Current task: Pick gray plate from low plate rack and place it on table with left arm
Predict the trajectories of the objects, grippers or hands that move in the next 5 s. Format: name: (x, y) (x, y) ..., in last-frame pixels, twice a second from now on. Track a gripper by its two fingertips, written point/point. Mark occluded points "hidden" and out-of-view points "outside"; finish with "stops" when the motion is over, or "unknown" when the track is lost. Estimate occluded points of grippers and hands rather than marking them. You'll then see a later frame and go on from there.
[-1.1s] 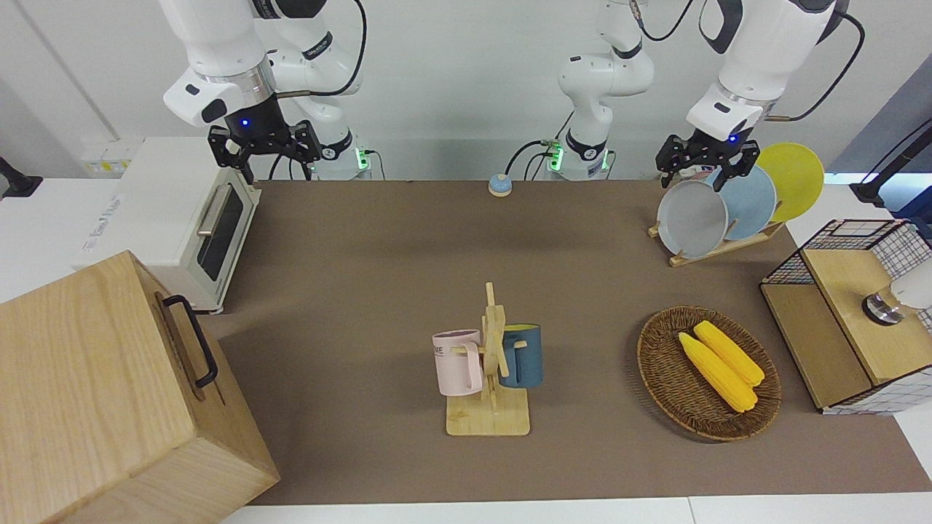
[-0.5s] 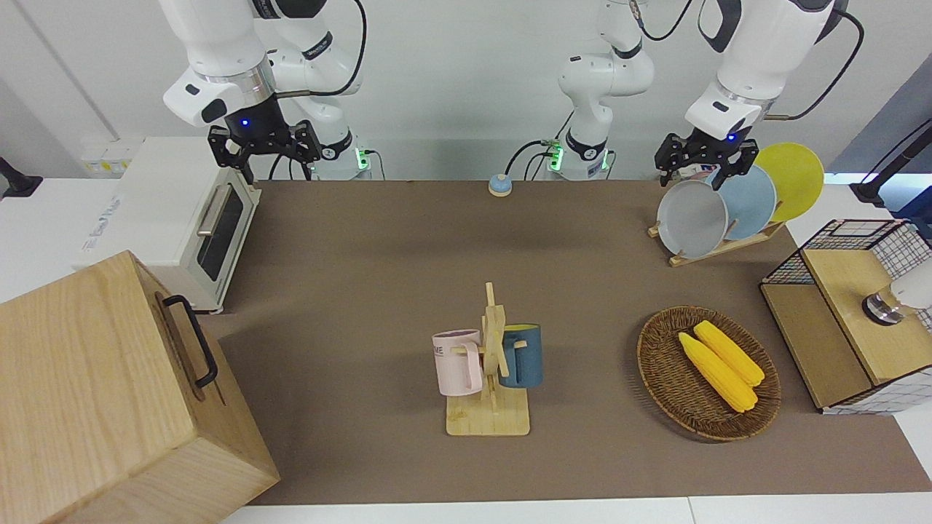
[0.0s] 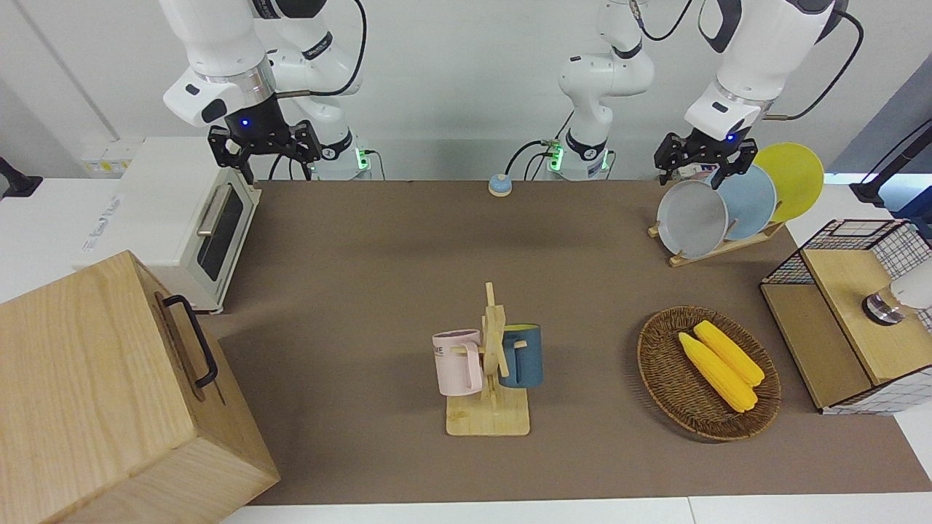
gray plate: (693, 218) (693, 218) (693, 218) (693, 218) (693, 218) (693, 218) (693, 218) (692, 218) (692, 216) (698, 193) (696, 163)
robot's left gripper: (665, 182)/(712, 186) (681, 178)/(728, 180) (721, 168)/(769, 169) (724, 171)/(770, 172) (709, 190)/(751, 191) (699, 202)/(739, 202) (692, 207)/(731, 208) (701, 210)/(720, 210) (707, 210)/(713, 210) (718, 189)/(723, 189) (715, 150)/(720, 149)

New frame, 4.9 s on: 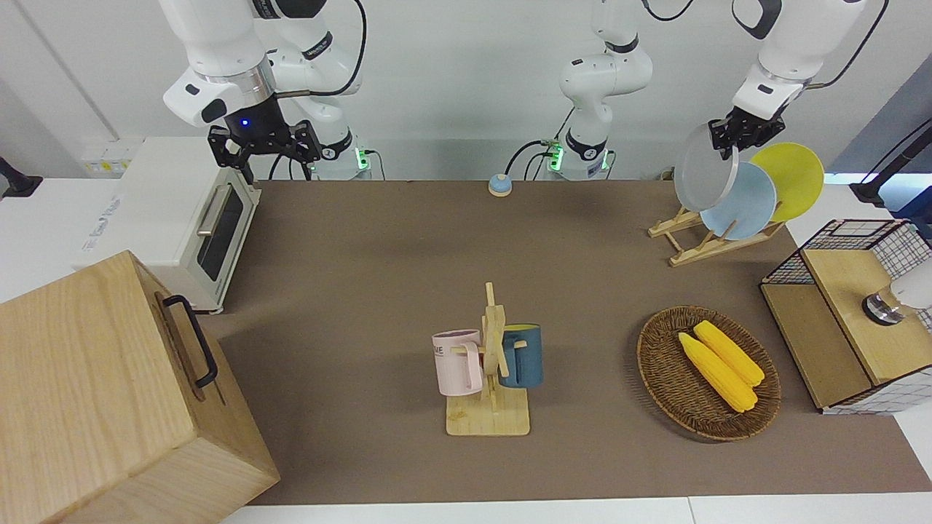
gray plate: (706, 166) (669, 156) (639, 163) (607, 196) (600, 212) (595, 225) (590, 230) (579, 236) (571, 240) stops
robot's left gripper: (723, 157)/(728, 157) (687, 146)/(692, 145) (660, 155)/(664, 155) (626, 193)/(630, 194) (618, 214)/(621, 215) (614, 224)/(617, 225) (610, 229)/(613, 230) (595, 227)/(618, 239) (604, 226)/(636, 236) (637, 192)/(677, 197) (658, 171)/(703, 174)

